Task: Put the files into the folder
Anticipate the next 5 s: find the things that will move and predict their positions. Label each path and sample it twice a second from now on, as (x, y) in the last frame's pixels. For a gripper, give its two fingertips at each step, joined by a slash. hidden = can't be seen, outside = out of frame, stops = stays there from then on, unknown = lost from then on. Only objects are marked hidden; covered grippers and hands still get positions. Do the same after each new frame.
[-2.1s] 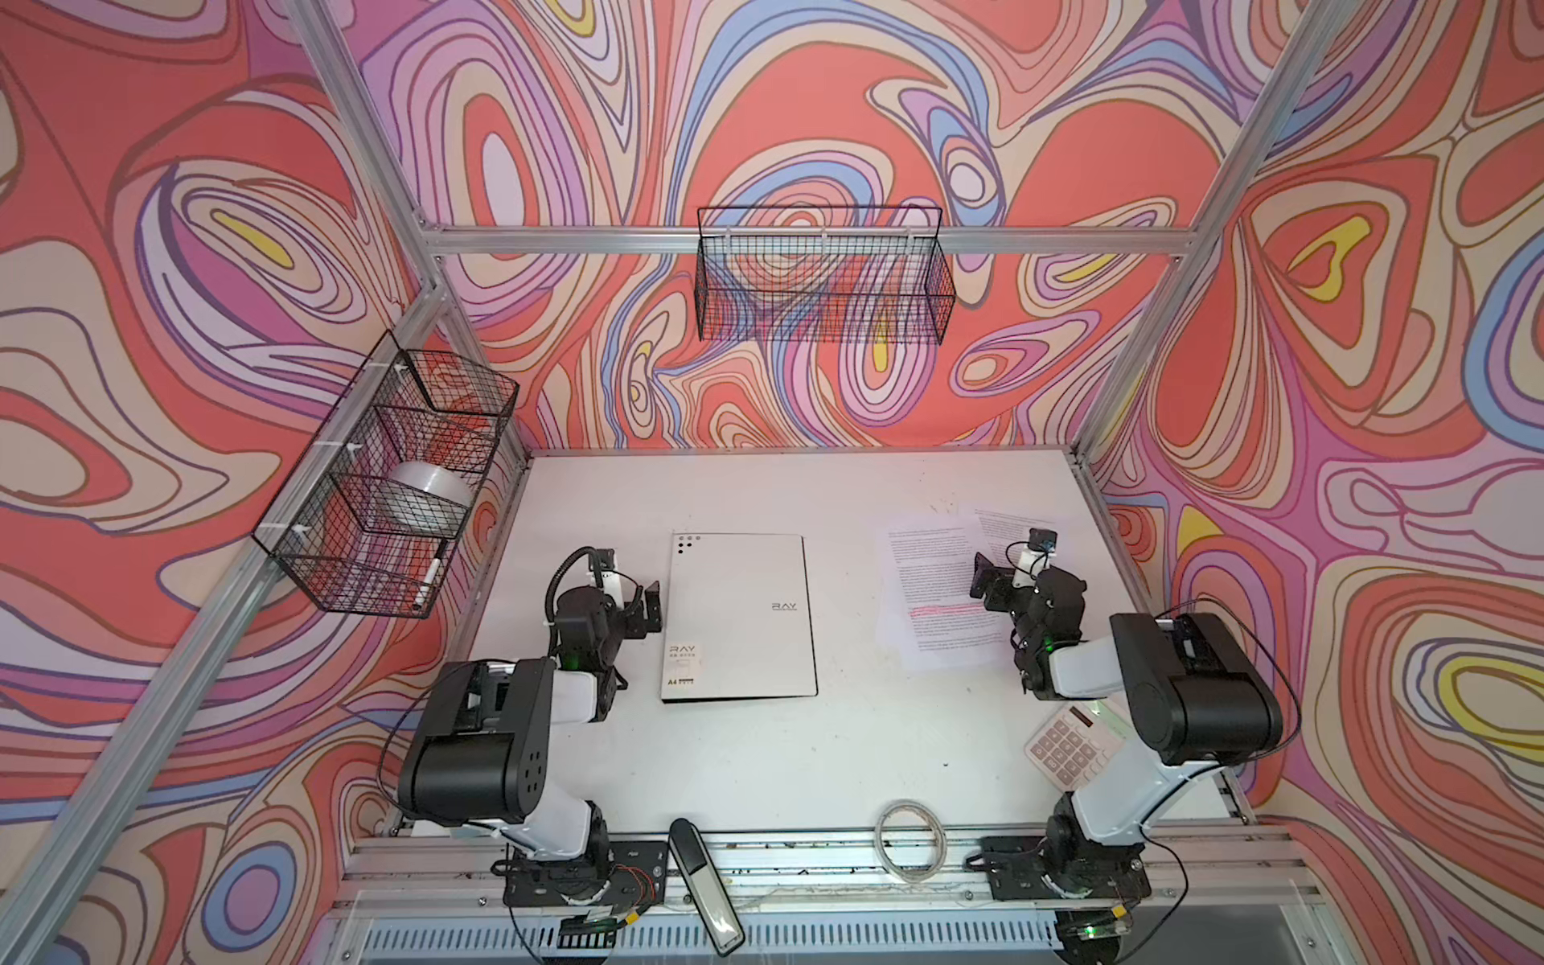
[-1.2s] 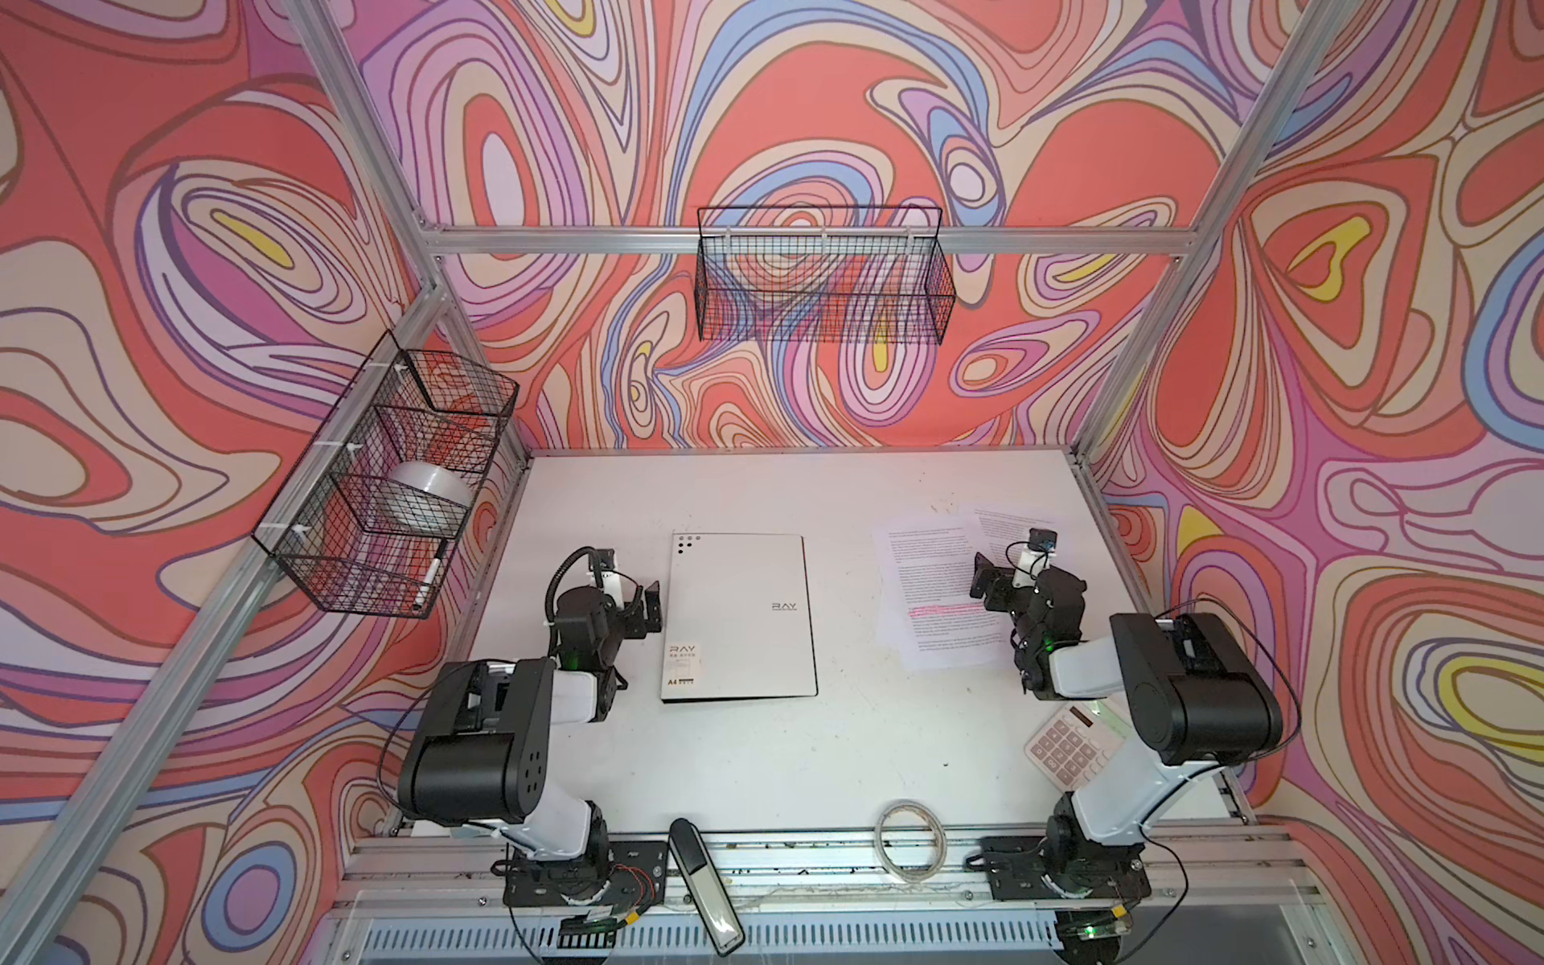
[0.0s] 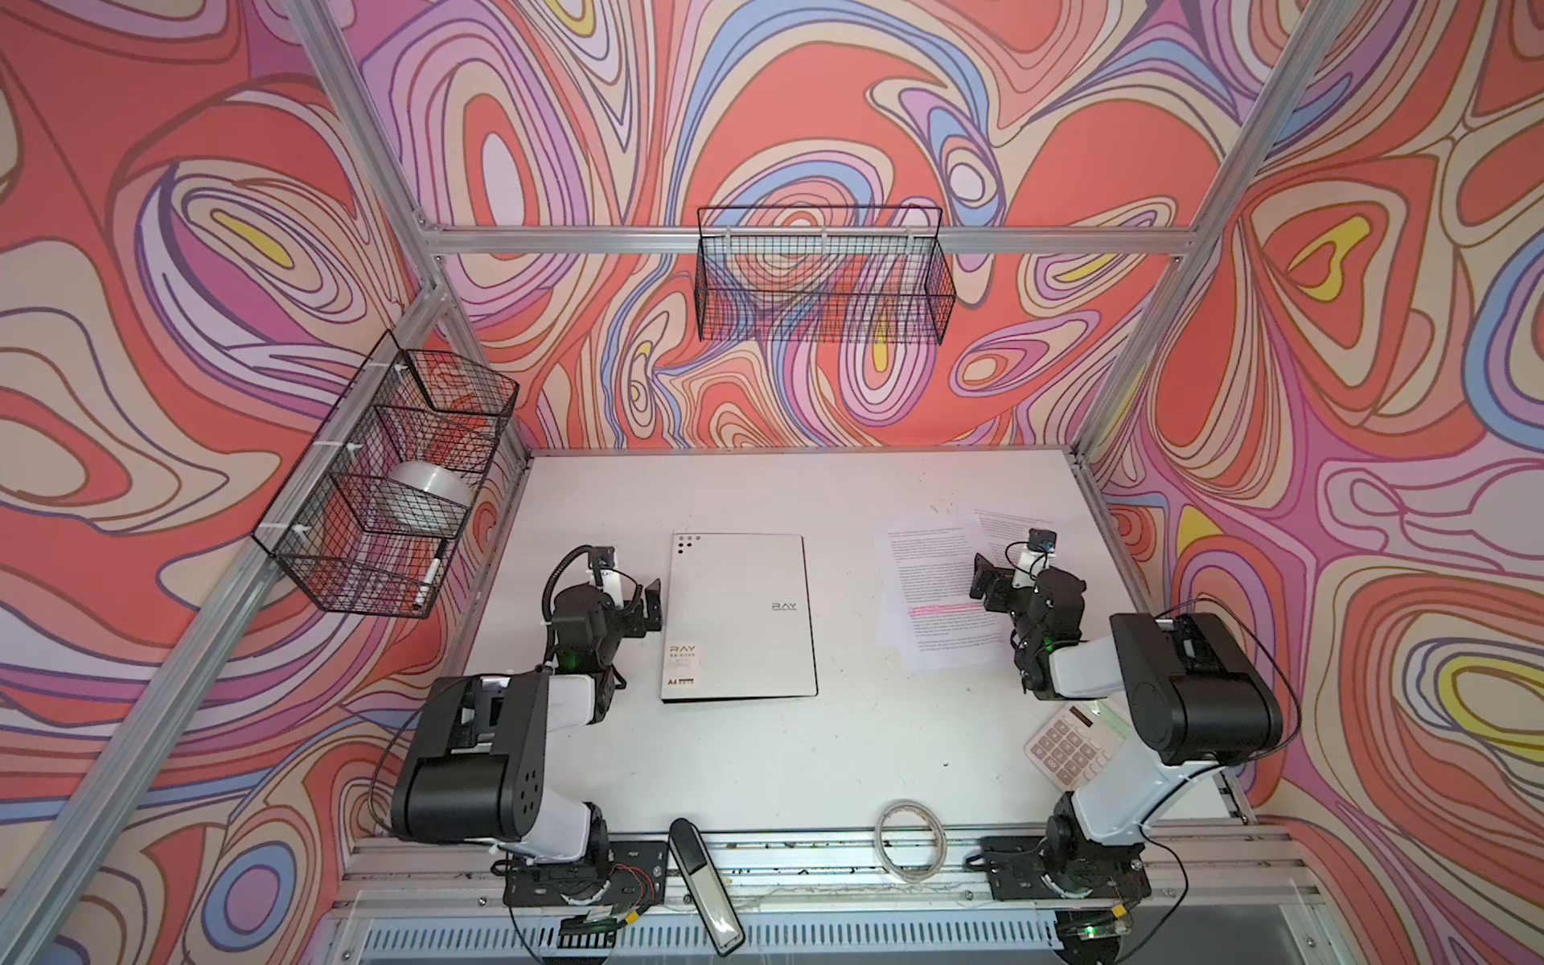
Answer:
robot's left gripper: (600, 582)/(657, 583) (603, 532)/(661, 548) (687, 610)/(708, 671) (683, 662)/(687, 729) (685, 649)/(692, 713) (686, 640)/(695, 700) (681, 630)/(693, 686) (671, 619)/(689, 672) stops
robot's right gripper: (977, 557)/(1031, 562) (993, 522)/(1049, 532) (973, 498)/(1019, 516) (941, 559)/(977, 577) (937, 564)/(972, 584) (935, 564)/(969, 585) (917, 573)/(949, 592) (861, 600)/(890, 615) (821, 617)/(846, 631) (797, 629)/(821, 644) (787, 622)/(808, 637)

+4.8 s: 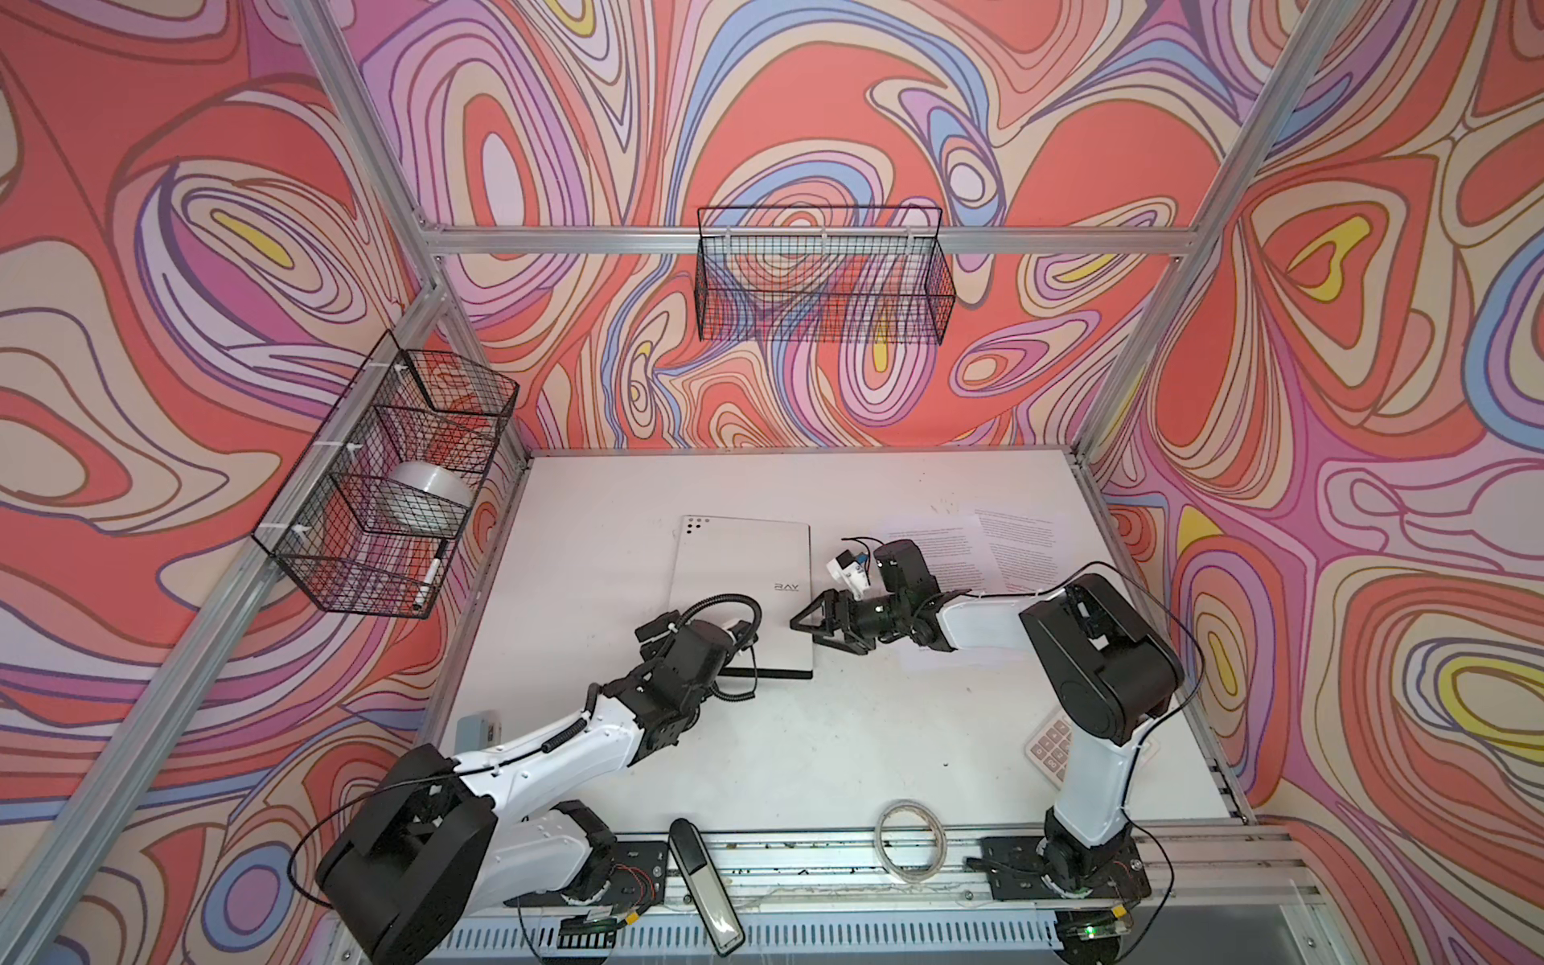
robot's left gripper: (666, 615)/(692, 665) (665, 617)/(691, 667) (661, 612)/(693, 665) (648, 516)/(705, 555) (677, 479)/(739, 493) (671, 479)/(729, 475) (666, 488)/(724, 485) (655, 489)/(713, 487) (647, 488)/(693, 490) (643, 490)/(671, 492) (634, 519)/(651, 522)
robot's right gripper: (791, 625)/(813, 639) (784, 615)/(801, 632) (781, 607)/(797, 624) (776, 592)/(790, 610) (746, 574)/(759, 587) (705, 559)/(721, 567) (680, 553)/(697, 561) (671, 546)/(686, 555) (667, 540)/(681, 549) (674, 553)/(690, 560) (721, 581)/(751, 580)

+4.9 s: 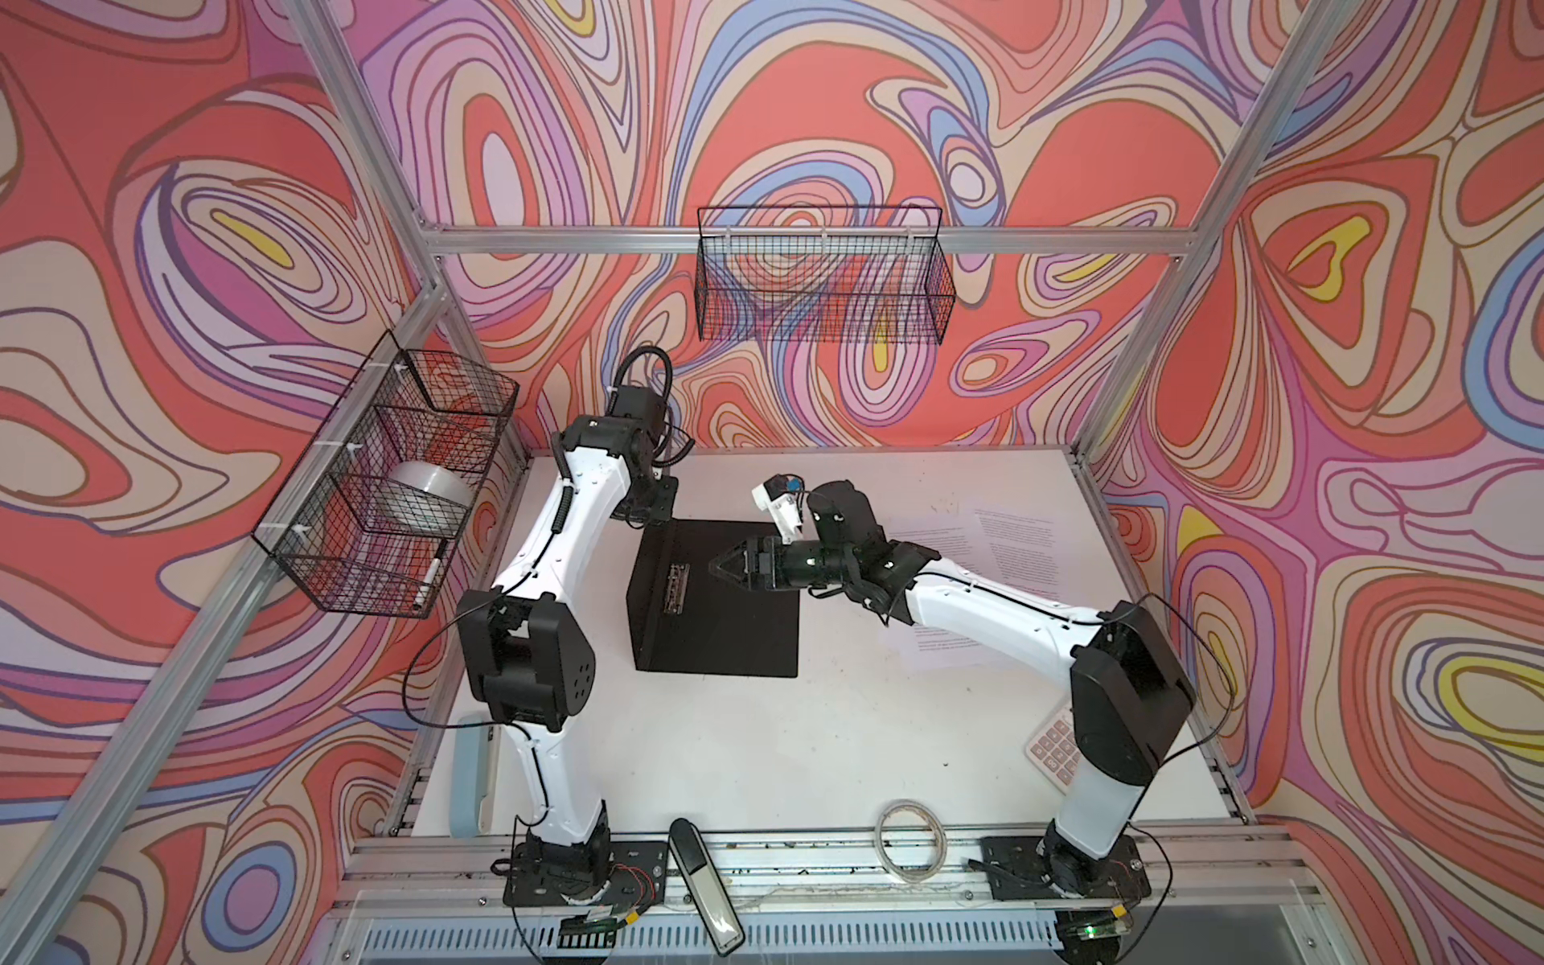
white folder with black interior: (712, 589) (704, 586) (704, 586) (726, 582) (737, 585) stops
robot's left gripper: (636, 513)/(656, 516) (630, 528)/(637, 529) (636, 531)/(637, 531) (647, 529)/(648, 529) (653, 540)/(654, 539) (655, 549)/(657, 549) stops
robot's right gripper: (708, 565)/(736, 566) (753, 618)/(787, 617) (762, 617)/(798, 616) (771, 605)/(807, 604) (764, 603)/(785, 601) (743, 617)/(760, 615) (737, 625)/(747, 624) (734, 629)/(738, 629) stops

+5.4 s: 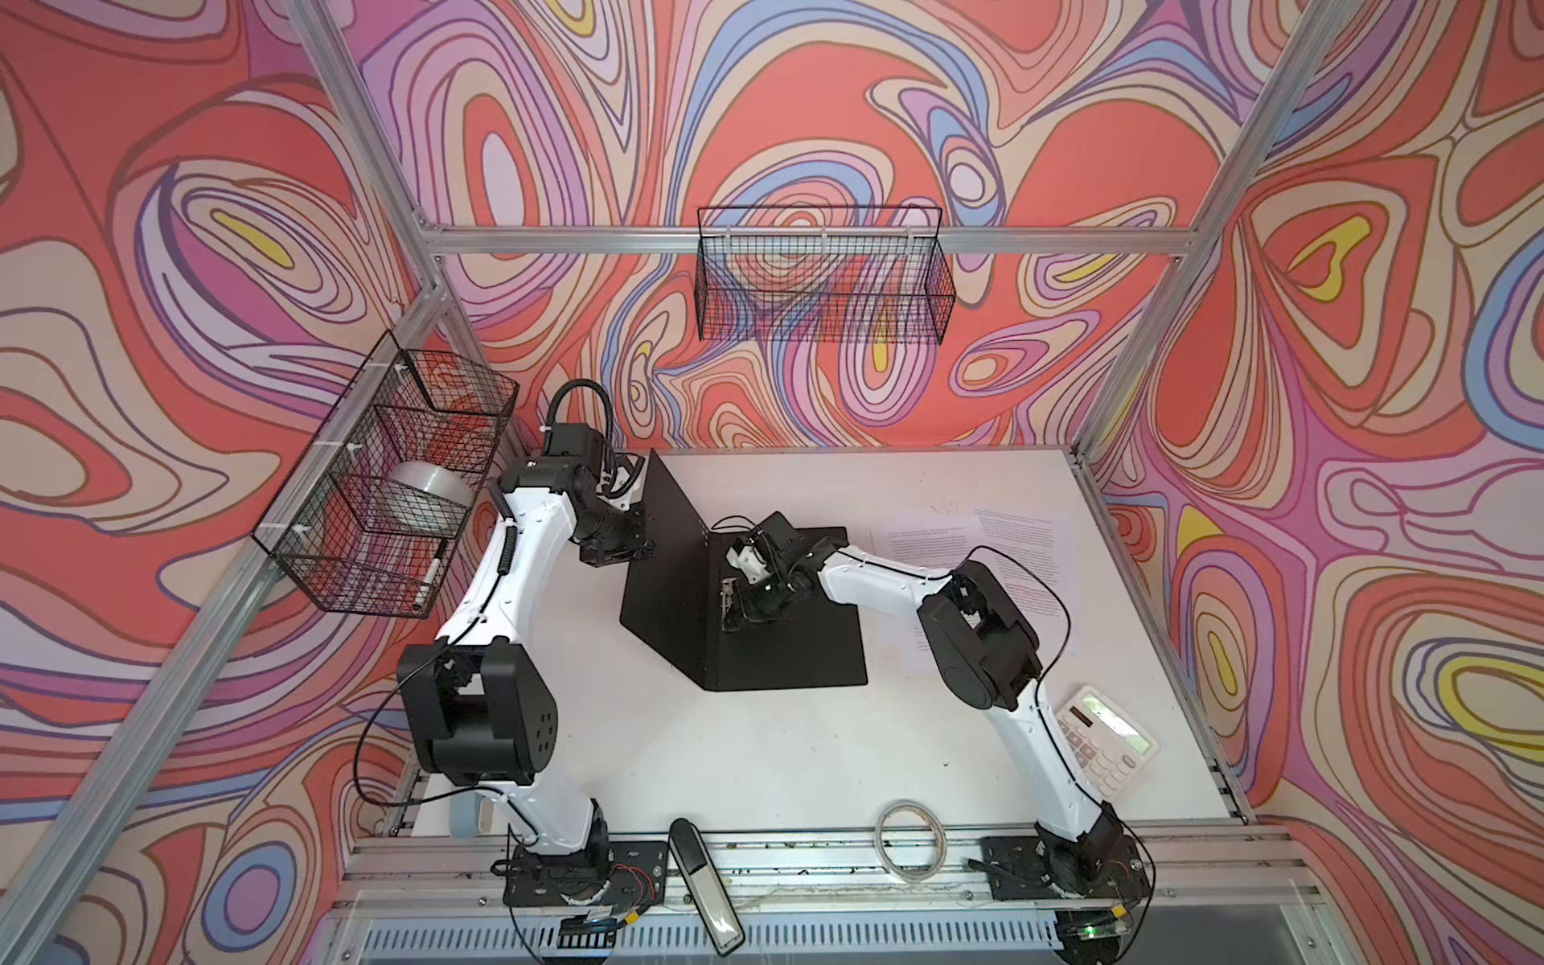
robot's right gripper: (727, 624)/(727, 624) (726, 624)/(726, 624) (727, 624)/(727, 624) (730, 622)/(730, 622) (731, 621)/(732, 621) (732, 618)/(732, 618) (726, 608)/(728, 608) (716, 598)/(725, 597) (713, 591)/(727, 589) (718, 571)/(730, 569) (718, 604)/(722, 603)

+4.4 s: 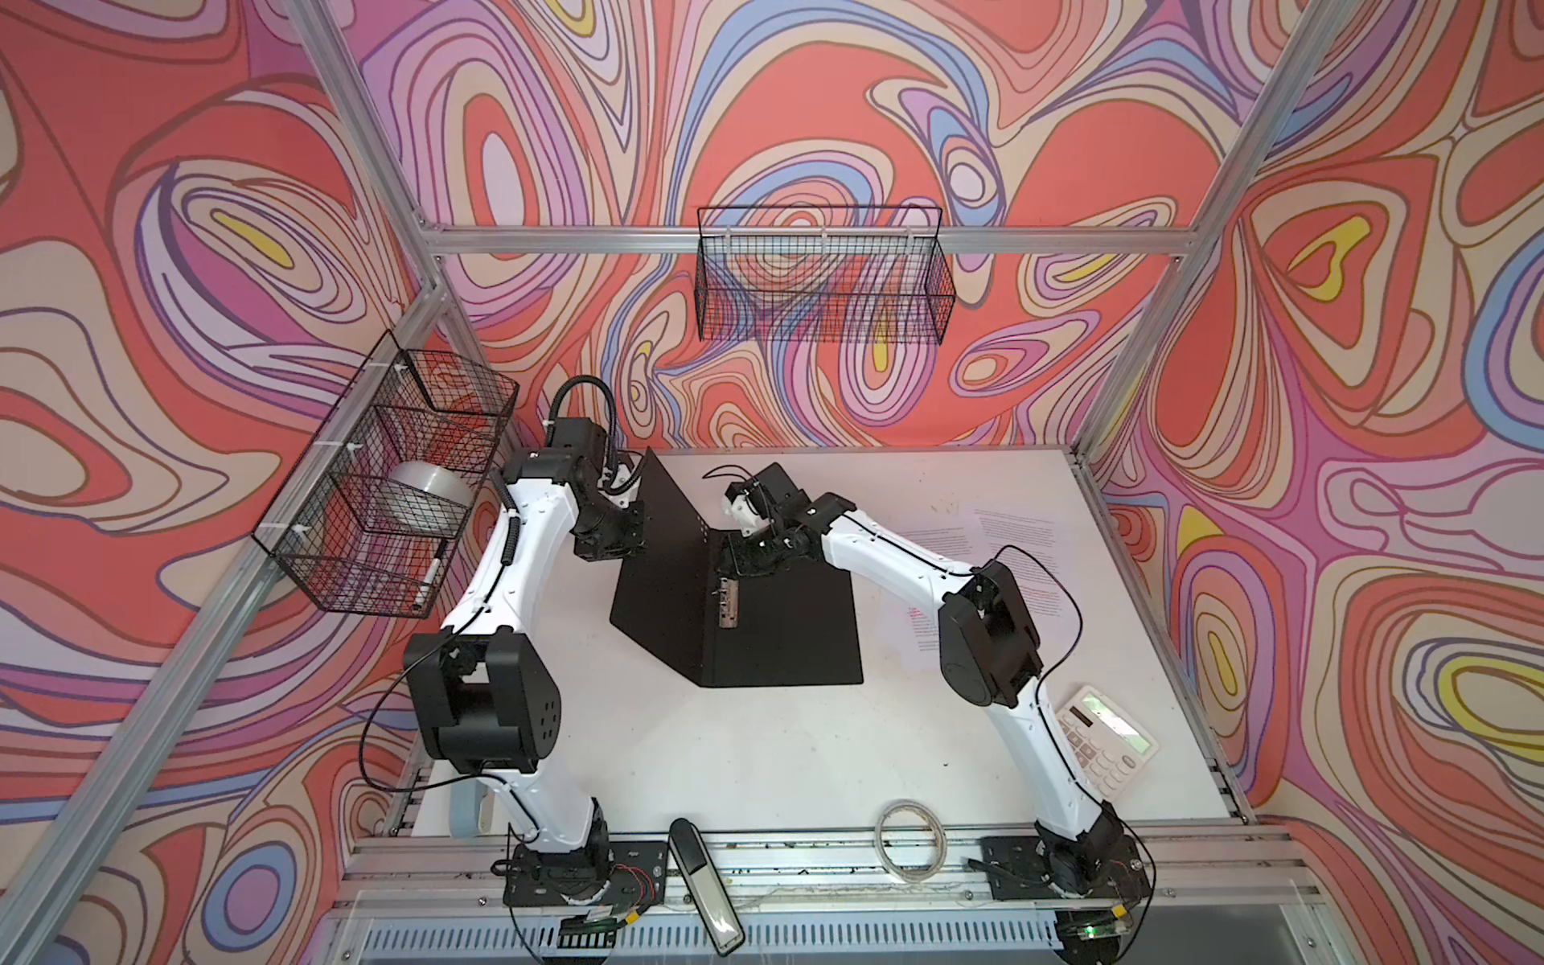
white folder with black interior: (733, 591) (733, 591) (733, 591) (733, 591) (733, 591) (733, 591) (723, 593) (715, 595) (708, 599) stops
robot's left gripper: (645, 552)/(646, 551) (645, 552)/(646, 551) (645, 552)/(647, 551) (646, 552)/(648, 552) (647, 552)/(648, 552) (645, 552)/(646, 552) (623, 559)/(629, 557) (609, 570)/(641, 562) (582, 564)/(641, 555) (574, 552)/(634, 546) (568, 539)/(630, 535)
robot's right gripper: (716, 571)/(730, 570) (721, 603)/(725, 603) (707, 606)/(711, 605) (708, 585)/(713, 585) (715, 561)/(722, 561) (724, 544)/(733, 545) (768, 574)/(782, 575) (786, 601)/(801, 603) (790, 601)/(806, 603) stops

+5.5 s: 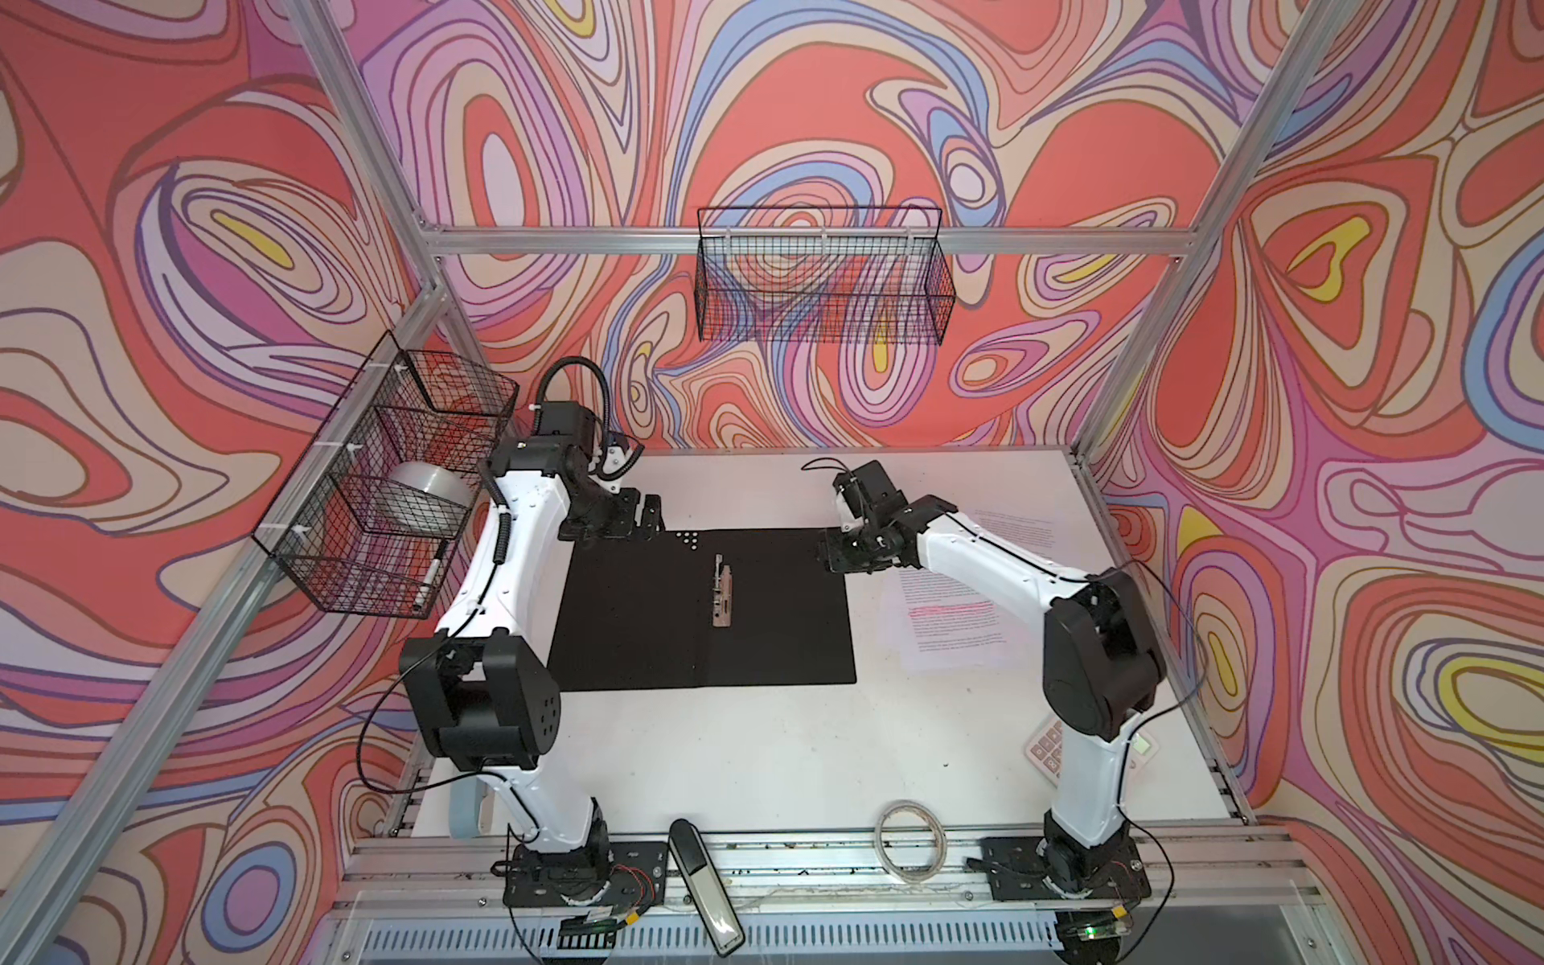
robot's left gripper: (602, 532)/(661, 532) (682, 550)/(735, 562) (702, 583)/(751, 593) stops
robot's right gripper: (817, 559)/(846, 557) (982, 544)/(1029, 557) (985, 590)/(1030, 604) (977, 597)/(1021, 611) (983, 600)/(1021, 611) (971, 608)/(1013, 617) (975, 609)/(1010, 617) (982, 611)/(1010, 617) (983, 612)/(1012, 618) (979, 609)/(1005, 616) (974, 605)/(996, 611)

